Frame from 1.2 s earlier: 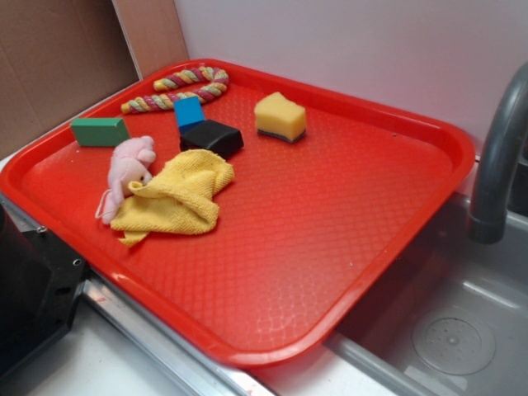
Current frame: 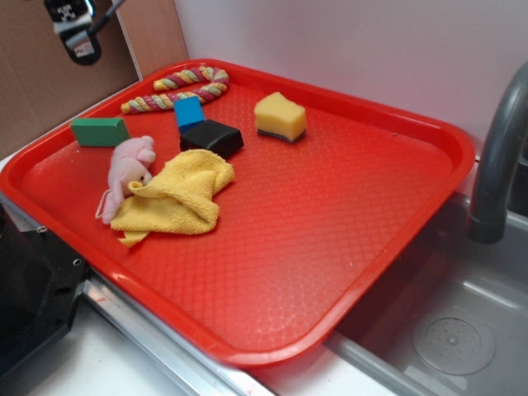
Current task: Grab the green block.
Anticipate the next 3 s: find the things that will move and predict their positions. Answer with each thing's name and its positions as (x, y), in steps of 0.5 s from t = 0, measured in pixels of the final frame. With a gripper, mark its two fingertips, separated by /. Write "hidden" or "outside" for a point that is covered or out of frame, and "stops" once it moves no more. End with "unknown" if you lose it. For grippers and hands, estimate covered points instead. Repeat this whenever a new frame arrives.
green block: (100, 132) (100, 132) (100, 132) (100, 132) (99, 133) (105, 56) (127, 0)
robot's right gripper: (90, 20)/(98, 51) (93, 66)/(83, 98) (125, 108)/(111, 138) (126, 126)/(110, 157) (119, 135)/(112, 152) (130, 64)/(134, 84) outside

